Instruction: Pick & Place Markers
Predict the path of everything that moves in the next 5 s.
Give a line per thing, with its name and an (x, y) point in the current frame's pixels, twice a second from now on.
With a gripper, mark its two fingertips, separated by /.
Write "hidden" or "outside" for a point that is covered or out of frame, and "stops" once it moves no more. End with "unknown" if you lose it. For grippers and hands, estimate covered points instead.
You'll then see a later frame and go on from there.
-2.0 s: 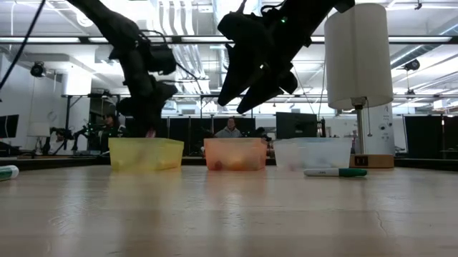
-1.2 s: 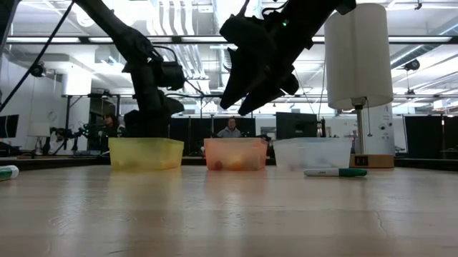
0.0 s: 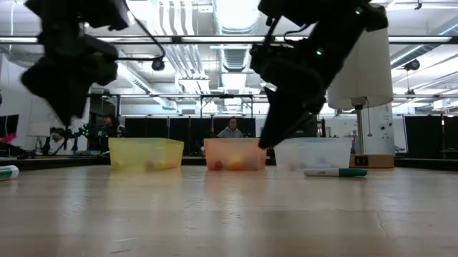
thick green and white marker: (1, 173) (1, 173) (1, 173) (6, 168) (16, 161) (84, 108) (106, 126) (127, 144) (143, 162) (141, 164) (135, 165)
robot's left gripper: (68, 118)/(79, 111) outside/(6, 127) outside outside outside (104, 105)/(109, 102) (146, 97)/(150, 95) (157, 125)/(161, 123) (156, 153)/(160, 153) (155, 154)/(159, 154) (148, 154)/(159, 153)
robot's right gripper: (261, 146)/(270, 145) (258, 142)/(265, 140) stops

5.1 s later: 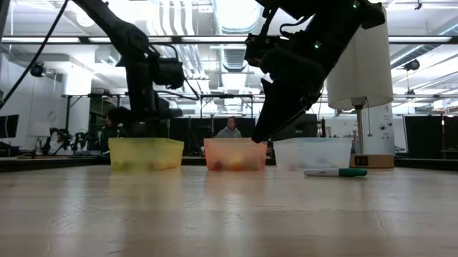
pink marker: hidden hidden hidden hidden hidden hidden hidden hidden hidden (34, 140) (74, 146)
robot's left gripper: (144, 151)/(154, 150) (127, 118)/(138, 116) (75, 123)/(90, 120) outside outside outside outside outside outside (62, 132)/(67, 131) (137, 95)/(141, 94)

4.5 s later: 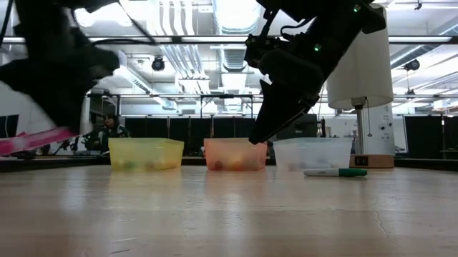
pink marker: (34, 140) (74, 146) (114, 152) (145, 158) (143, 162) stops
robot's left gripper: (62, 132)/(67, 131) (137, 95)/(141, 94) (161, 111)/(164, 110) (157, 147)/(160, 146) (158, 147)/(166, 146) (179, 98)/(185, 92) (184, 48)/(184, 48) (143, 34)/(143, 34) (116, 46)/(116, 45) (101, 33)/(101, 33) (95, 47)/(95, 47)
robot's right gripper: (253, 142)/(259, 141) (253, 142)/(259, 141) (250, 140)/(257, 140) (251, 140)/(257, 140) (252, 141)/(258, 141) (256, 145)/(261, 144) (259, 150)/(265, 148) (302, 146)/(298, 145) (333, 136)/(324, 138) (340, 157)/(330, 154) (340, 169)/(332, 166)

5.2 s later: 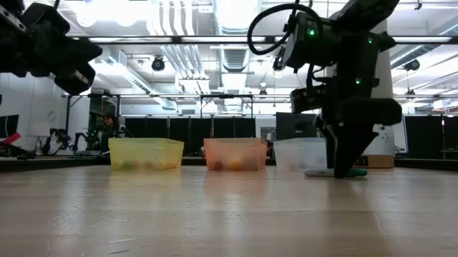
slim grey marker with green cap: (336, 173) (316, 139) (296, 106) (298, 116) (310, 153) (313, 164) stops
robot's right gripper: (339, 178)/(333, 175) (328, 167)/(327, 167) (286, 97)/(286, 97) (297, 115)/(298, 115) (310, 151)/(312, 151) (305, 142)/(312, 140) (244, 85)/(251, 93) (240, 90)/(240, 90) (316, 14)/(316, 14) (352, 27)/(352, 27) (361, 80)/(361, 80)

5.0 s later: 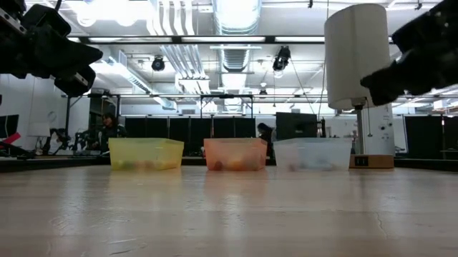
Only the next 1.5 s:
robot's right gripper: (361, 80)/(361, 80) (371, 110)/(371, 110) stops

